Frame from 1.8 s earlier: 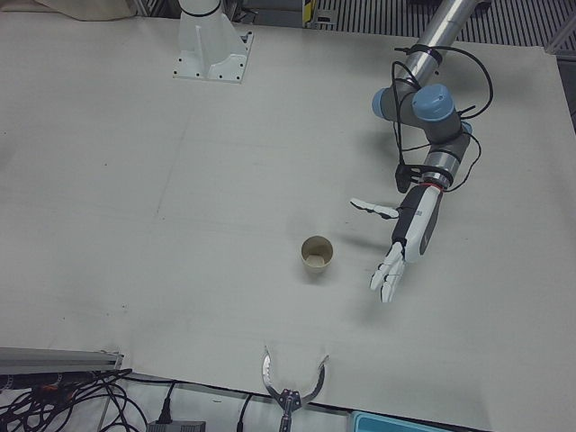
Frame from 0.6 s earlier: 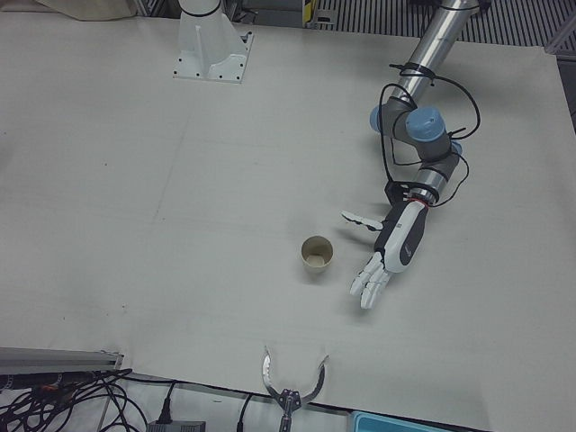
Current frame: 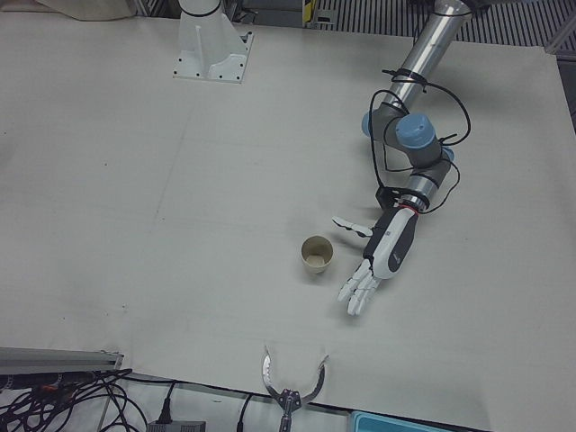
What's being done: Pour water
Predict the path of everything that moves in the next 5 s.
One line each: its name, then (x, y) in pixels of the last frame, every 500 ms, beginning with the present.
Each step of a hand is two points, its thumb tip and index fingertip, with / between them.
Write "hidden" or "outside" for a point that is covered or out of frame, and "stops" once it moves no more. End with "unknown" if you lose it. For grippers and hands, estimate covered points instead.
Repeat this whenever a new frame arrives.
beige cup: (317, 254) (317, 254) (316, 254) (316, 254) (315, 253) (315, 248) (317, 249) (321, 250) (326, 251) (331, 251) (336, 250)
white five-fingered robot hand: (334, 219)/(339, 299) (322, 218)/(322, 293) (315, 223)/(312, 288) (310, 229)/(304, 284) (307, 233)/(299, 277) (311, 234)/(299, 266) (311, 229)/(305, 266) (312, 230)/(310, 267) (315, 232)/(315, 268) (316, 234)/(318, 269) (316, 236)/(320, 268)

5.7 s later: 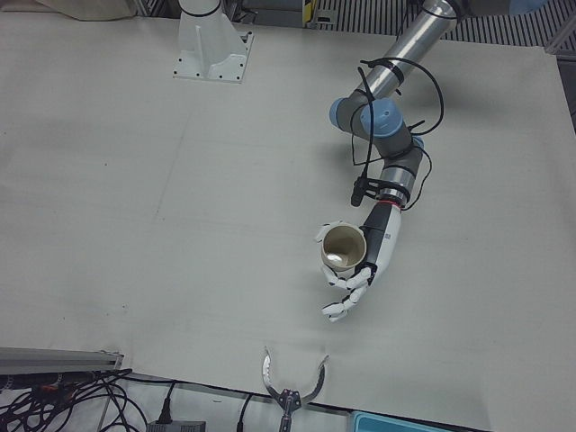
beige cup: (344, 248) (349, 245) (356, 242) (359, 240) (361, 237) (364, 237) (366, 237) (370, 237) (376, 235) (383, 233) (387, 232)
white five-fingered robot hand: (316, 239)/(323, 267) (318, 233)/(326, 265) (325, 230)/(333, 262) (328, 227)/(337, 259) (330, 225)/(340, 256) (332, 223)/(342, 256) (335, 222)/(345, 256) (338, 221)/(348, 255) (345, 219)/(355, 253) (351, 216)/(362, 251) (354, 215)/(365, 250)

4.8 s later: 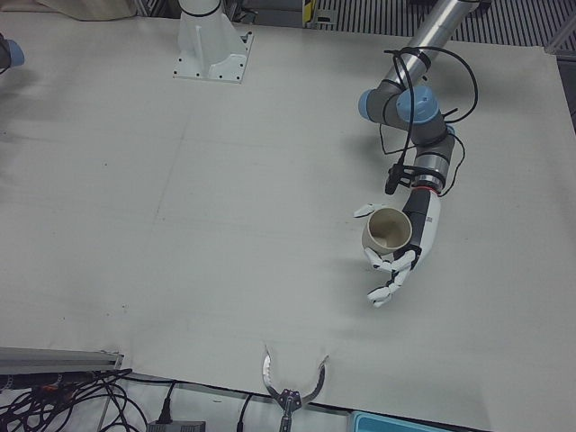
beige cup: (387, 231) (387, 232) (386, 232) (387, 232) (388, 232) (389, 232) (388, 233) (387, 233) (334, 225) (254, 198) (173, 170)
white five-fingered robot hand: (355, 215)/(365, 249) (354, 216)/(365, 250) (354, 216)/(365, 250) (354, 216)/(366, 250) (355, 215)/(367, 250) (356, 214)/(368, 250) (355, 215)/(367, 250) (355, 215)/(366, 250) (308, 208)/(314, 241) (239, 179)/(233, 215) (169, 150)/(153, 190)

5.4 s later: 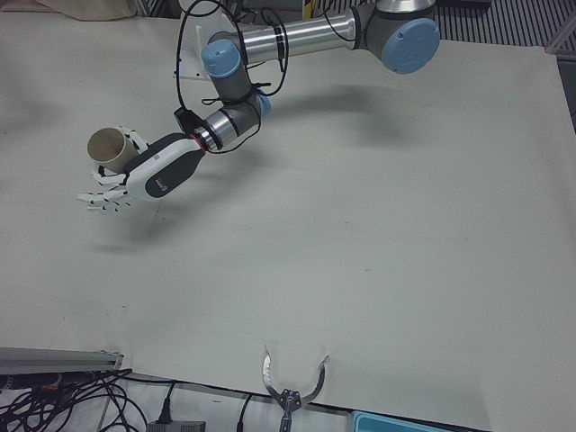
beige cup: (113, 150) (93, 142) (73, 134) (59, 122) (55, 119) (54, 119) (61, 129) (96, 160) (204, 211) (331, 248) (359, 256)
white five-fingered robot hand: (118, 129)/(94, 172) (100, 121)/(72, 163) (83, 113)/(50, 155) (69, 101)/(35, 143) (65, 97)/(31, 139) (64, 97)/(30, 139) (73, 109)/(36, 150) (110, 142)/(72, 182) (210, 189)/(184, 233) (326, 226)/(314, 266) (343, 230)/(343, 273)

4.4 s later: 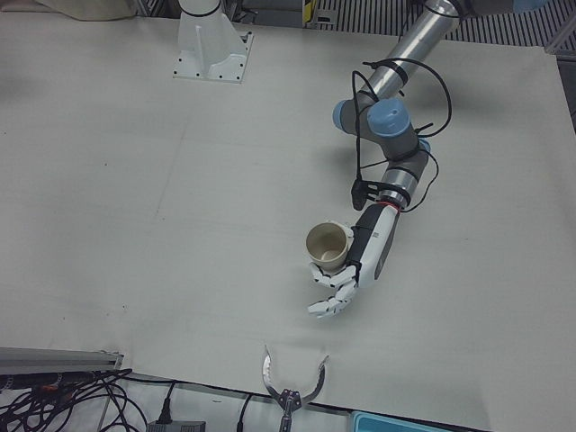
beige cup: (328, 247) (355, 255) (383, 263) (387, 264) stops
white five-fingered robot hand: (324, 225)/(311, 265) (341, 229)/(340, 272) (358, 234)/(369, 279) (364, 231)/(373, 286) (369, 227)/(374, 292) (376, 223)/(391, 299) (384, 219)/(412, 306) (382, 211)/(415, 305) (377, 200)/(411, 300) (371, 190)/(407, 295) (367, 184)/(402, 291)

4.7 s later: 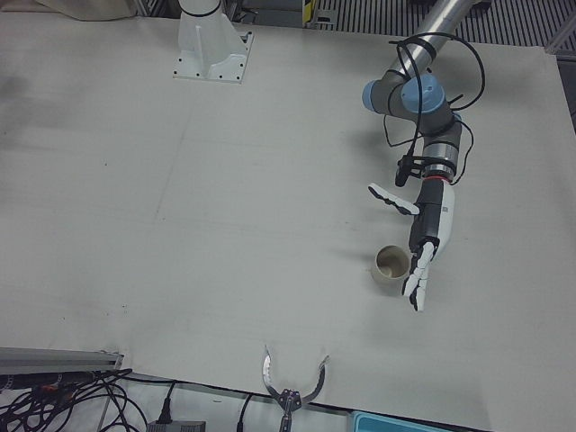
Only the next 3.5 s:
white five-fingered robot hand: (369, 186)/(405, 293) (367, 183)/(400, 290) (364, 180)/(395, 287) (362, 177)/(391, 284) (361, 176)/(391, 285) (359, 176)/(392, 285) (358, 175)/(392, 285) (355, 171)/(388, 282)

